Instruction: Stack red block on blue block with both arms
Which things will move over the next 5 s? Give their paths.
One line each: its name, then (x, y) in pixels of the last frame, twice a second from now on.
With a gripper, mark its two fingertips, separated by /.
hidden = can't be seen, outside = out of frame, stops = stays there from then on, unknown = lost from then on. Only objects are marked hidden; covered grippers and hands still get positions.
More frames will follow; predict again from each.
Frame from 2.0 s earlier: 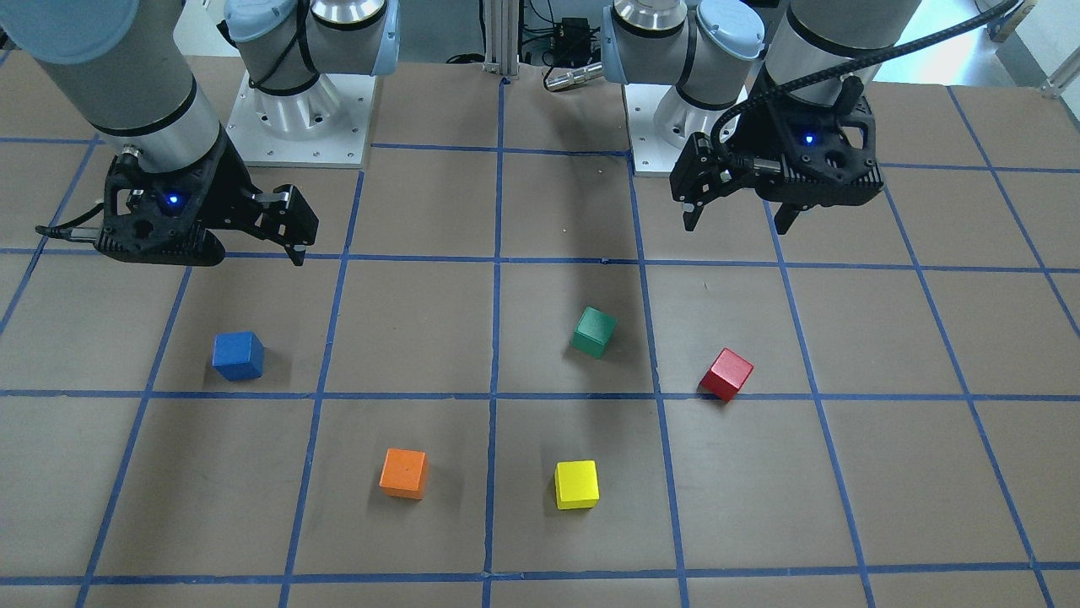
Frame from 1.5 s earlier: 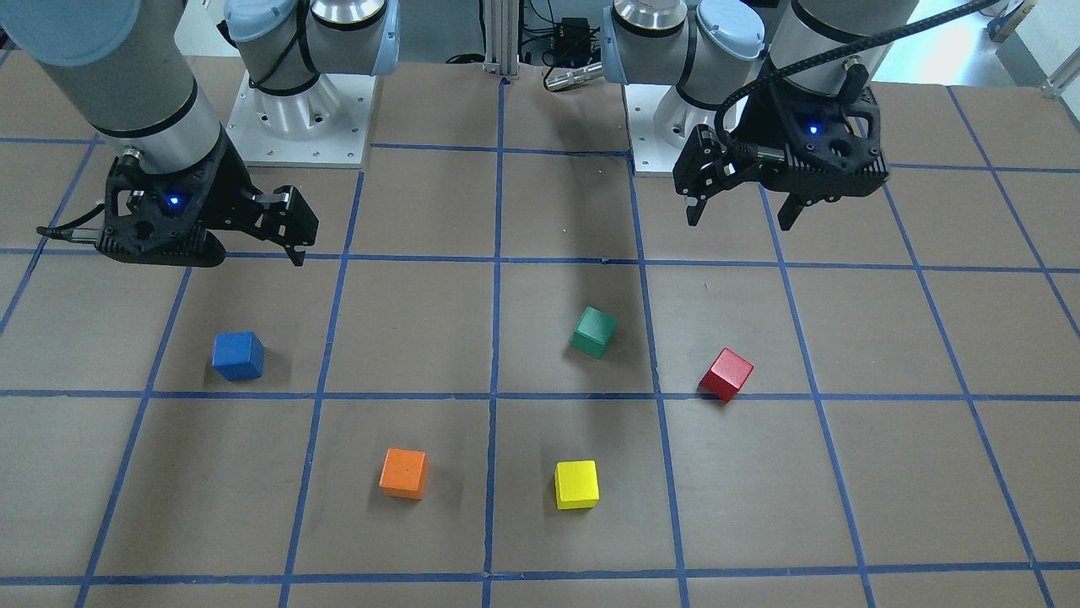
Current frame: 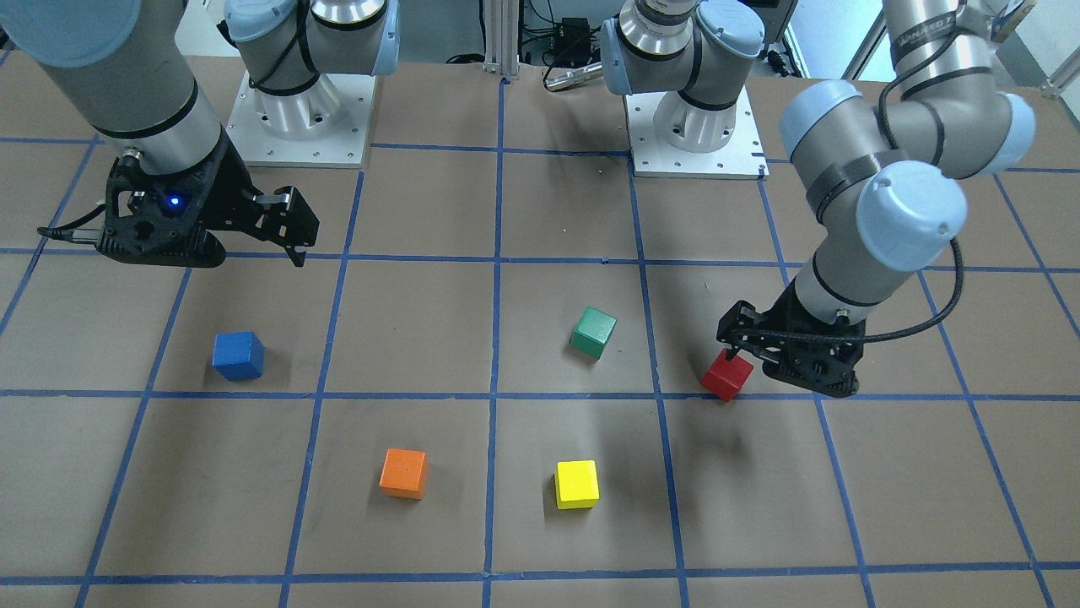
red block: (727, 373) (727, 373) (727, 373) (722, 388) (635, 401) (541, 396) (499, 395) (489, 404) stops
robot's left gripper: (799, 373)/(732, 353) (764, 382)/(707, 357) (754, 384)/(701, 359) (746, 388)/(711, 375) (666, 403)/(627, 397) (545, 389)/(506, 386) (517, 389)/(481, 386) (529, 399)/(469, 384) (629, 370)/(551, 355) (758, 291)/(669, 281) (784, 227)/(698, 221)
robot's right gripper: (300, 261)/(217, 257) (299, 261)/(216, 257) (301, 260)/(218, 256) (302, 260)/(220, 256) (301, 261)/(219, 257) (301, 261)/(219, 257) (301, 261)/(219, 257) (305, 261)/(224, 258) (313, 272)/(232, 269) (387, 316)/(309, 323) (459, 348)/(388, 366)

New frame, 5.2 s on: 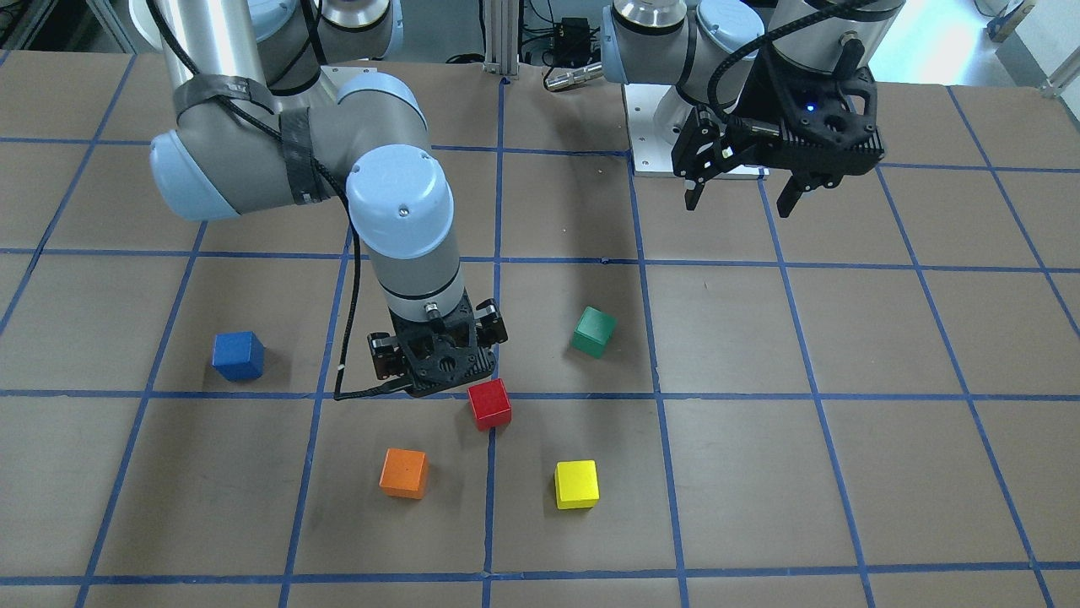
red block: (489, 404) (489, 404) (489, 404) (489, 404) (489, 404) (452, 389) (348, 350) (270, 335) (236, 332) (228, 335) (220, 339)
robot's left gripper: (778, 215)/(694, 208) (808, 227)/(724, 225) (805, 233)/(722, 231) stops
robot's right gripper: (478, 356)/(410, 376) (506, 368)/(443, 390) (517, 379)/(458, 401) (518, 383)/(461, 405) (509, 389)/(470, 403) (491, 372)/(455, 384) (373, 338)/(330, 343) (291, 319)/(248, 321) (241, 330)/(200, 334) (230, 333)/(190, 338) (238, 329)/(199, 334)

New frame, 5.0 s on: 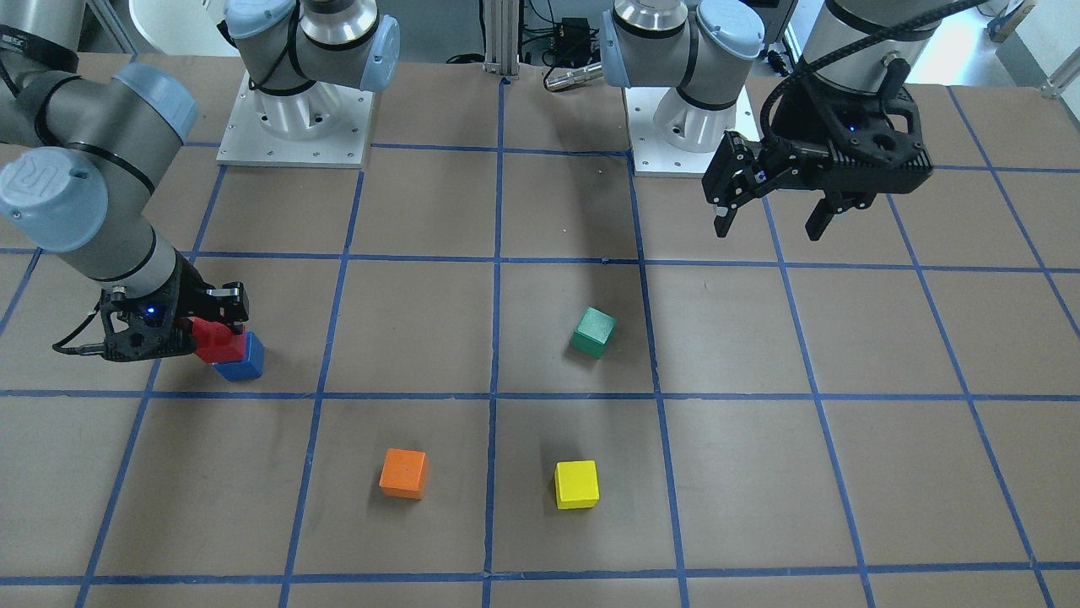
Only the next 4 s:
robot's right gripper: (239, 329)/(199, 334) (241, 328)/(202, 333) (246, 327)/(194, 333) (244, 322)/(181, 330) (223, 271)/(148, 277) (244, 227)/(162, 226) (307, 218)/(226, 214) (329, 214)/(249, 211) (330, 215)/(250, 212)

